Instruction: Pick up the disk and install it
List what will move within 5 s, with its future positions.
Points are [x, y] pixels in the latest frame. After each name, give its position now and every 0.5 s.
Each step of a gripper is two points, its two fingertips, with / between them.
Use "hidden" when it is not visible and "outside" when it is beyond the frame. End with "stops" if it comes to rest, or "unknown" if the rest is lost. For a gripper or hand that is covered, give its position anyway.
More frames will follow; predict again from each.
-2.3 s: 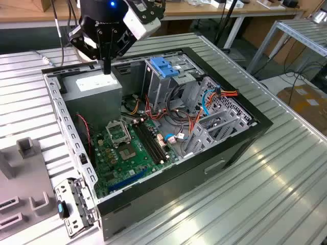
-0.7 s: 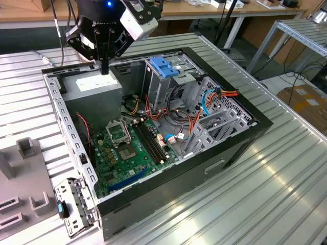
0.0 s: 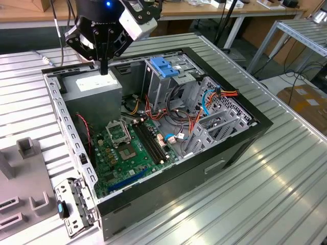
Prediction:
gripper: [105, 74]/[104, 74] [102, 75]/[102, 75] [101, 75]/[101, 75] [100, 75]/[100, 75] [99, 75]/[99, 75] [99, 75]/[99, 75] [98, 75]/[98, 75] stops

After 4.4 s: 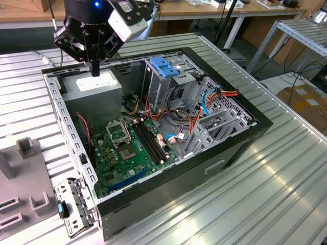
gripper: [97, 76]/[96, 76] [96, 76]/[96, 76] [95, 76]/[95, 76] [95, 76]/[94, 76] [94, 76]/[94, 76] [92, 77]/[92, 77] [91, 77]/[90, 77] [89, 77]/[88, 78] [87, 78]/[87, 78] [85, 78]/[85, 78] [84, 79]/[83, 79]

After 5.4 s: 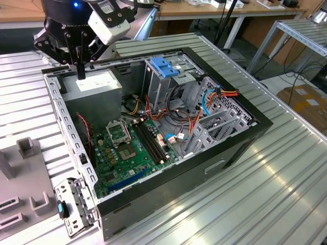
gripper: [83, 79]/[82, 79] [81, 79]/[81, 79] [79, 80]/[79, 80] [78, 80]/[77, 80] [76, 80]/[75, 80] [73, 81]/[73, 81] [70, 81]/[70, 82] [68, 82]/[68, 82] [66, 82]/[66, 82] [64, 83]/[64, 83] [62, 83]/[62, 83]

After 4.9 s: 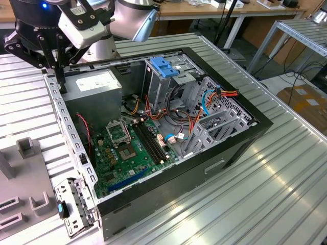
gripper: [63, 83]/[62, 83] [60, 84]/[60, 84] [58, 84]/[58, 84] [56, 85]/[56, 85] [54, 85]/[54, 85] [52, 85]/[52, 85] [50, 86]/[49, 86] [48, 86]/[47, 86] [45, 87]/[44, 87] [42, 88]/[41, 88] [38, 89]/[37, 89]

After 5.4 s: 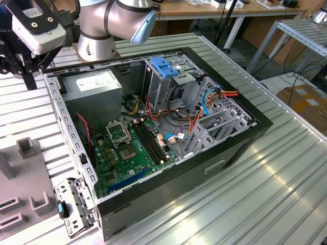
gripper: [33, 90]/[33, 90] [30, 90]/[29, 90] [26, 91]/[25, 91] [22, 92]/[22, 92] [19, 93]/[19, 93] [16, 94]/[15, 94] [11, 95]/[11, 95] [6, 96]/[6, 96] [3, 96]/[2, 96] outside outside

